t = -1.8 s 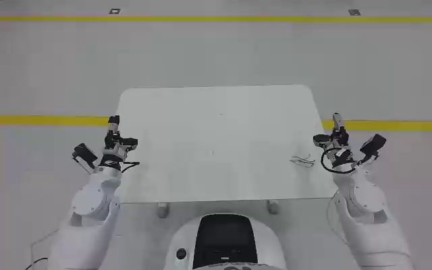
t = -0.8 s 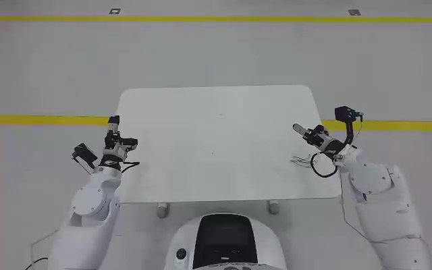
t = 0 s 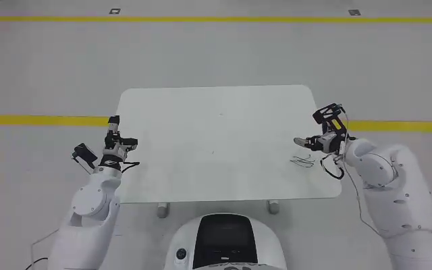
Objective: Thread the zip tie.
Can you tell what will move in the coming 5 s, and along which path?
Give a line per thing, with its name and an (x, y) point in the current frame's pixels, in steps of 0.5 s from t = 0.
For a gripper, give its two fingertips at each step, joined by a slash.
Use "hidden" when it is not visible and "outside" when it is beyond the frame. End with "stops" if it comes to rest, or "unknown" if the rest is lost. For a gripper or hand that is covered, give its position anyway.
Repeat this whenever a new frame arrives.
robot's right gripper: (292, 142)/(323, 127) (285, 151)/(314, 133) (298, 154)/(329, 131) (300, 164)/(328, 141) (294, 162)/(321, 142) (293, 166)/(319, 145) (292, 167)/(318, 146) (294, 166)/(320, 145) (301, 160)/(312, 152) (300, 161)/(308, 153) (299, 157)/(302, 155)

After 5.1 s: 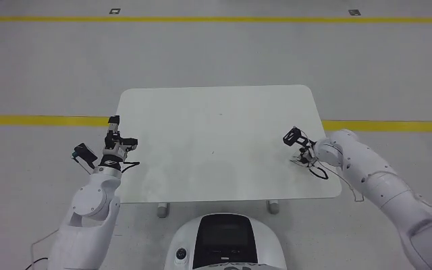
black zip tie: (302, 158) (302, 158) (302, 158) (302, 157) (307, 153) (312, 146) (306, 153) (296, 156) (284, 163) (284, 159) (285, 155)
robot's right gripper: (299, 158)/(302, 154) (298, 161)/(303, 155) (298, 162)/(302, 157) (300, 157)/(301, 157) (303, 150)/(304, 150) (307, 146)/(308, 146) (301, 152)/(301, 152) (292, 152)/(293, 152) (280, 158)/(280, 159) (278, 159)/(278, 160) (281, 147)/(281, 147)

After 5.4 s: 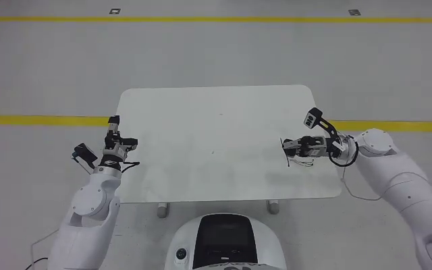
black zip tie: (285, 152) (281, 157) (276, 161) (271, 165) (266, 169) (264, 171) stops
robot's left gripper: (131, 140)/(115, 117) (175, 137)/(180, 117) (193, 140)/(200, 121) (220, 141)/(235, 123) (233, 140)/(249, 122) (233, 140)/(249, 121) (233, 140)/(249, 121) (244, 148)/(264, 134) (248, 153)/(264, 138) (248, 155)/(262, 140) (248, 158)/(262, 141)
robot's right gripper: (281, 147)/(281, 147) (277, 151)/(277, 151) (272, 156)/(272, 157) (266, 160)/(266, 161) (260, 165)/(259, 165) (260, 165)/(260, 165) (260, 165)/(260, 165) (259, 166)/(259, 166) (258, 166)/(258, 167) (256, 165)/(256, 166) (254, 166)/(254, 167)

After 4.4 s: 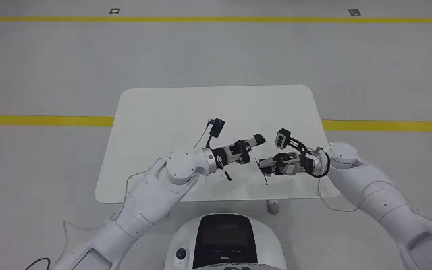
robot's left gripper: (246, 154)/(263, 138) (247, 157)/(262, 140) (251, 159)/(263, 146) (260, 156)/(262, 154) (261, 156)/(262, 156) (261, 156)/(262, 155) (260, 151)/(260, 151) (256, 153)/(261, 147) (257, 155)/(262, 150) (258, 155)/(261, 152) (259, 155)/(260, 154)

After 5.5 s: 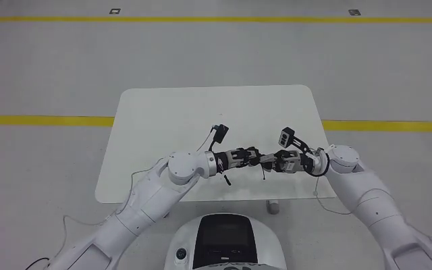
black zip tie: (261, 166) (261, 163) (255, 149) (253, 138) (254, 131) (254, 132) (255, 132) (256, 132) (257, 132) stops
robot's left gripper: (260, 154)/(260, 154) (258, 151)/(258, 151) (247, 136)/(247, 136) (245, 128)/(245, 127) (246, 123)/(246, 122) stops
robot's right gripper: (258, 161)/(258, 161) (265, 147)/(260, 170) (273, 136)/(263, 163) (273, 140)/(258, 157) (278, 137)/(260, 154) (277, 128)/(259, 144) (268, 132)/(259, 140) (265, 135)/(261, 138) stops

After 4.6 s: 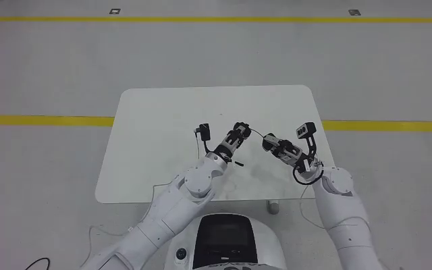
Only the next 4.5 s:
black zip tie: (257, 132) (261, 131) (264, 129) (265, 133) (266, 137) (266, 140) (267, 144) (266, 146) (262, 148) (258, 150)
robot's left gripper: (246, 124)/(246, 124) (242, 126)/(243, 118) (239, 135)/(242, 115) (248, 146)/(252, 127) (251, 167)/(250, 145) (250, 166)/(252, 144) (250, 166)/(252, 144) (250, 166)/(252, 144) (248, 159)/(251, 132) (247, 158)/(253, 131)
robot's right gripper: (263, 136)/(263, 137) (265, 136)/(265, 136) (271, 131)/(270, 132) (277, 136)/(277, 136) (280, 135)/(280, 136) (278, 137)/(278, 137) (276, 140)/(276, 141) (275, 148)/(275, 148) (270, 151)/(270, 151) (267, 149)/(267, 149)

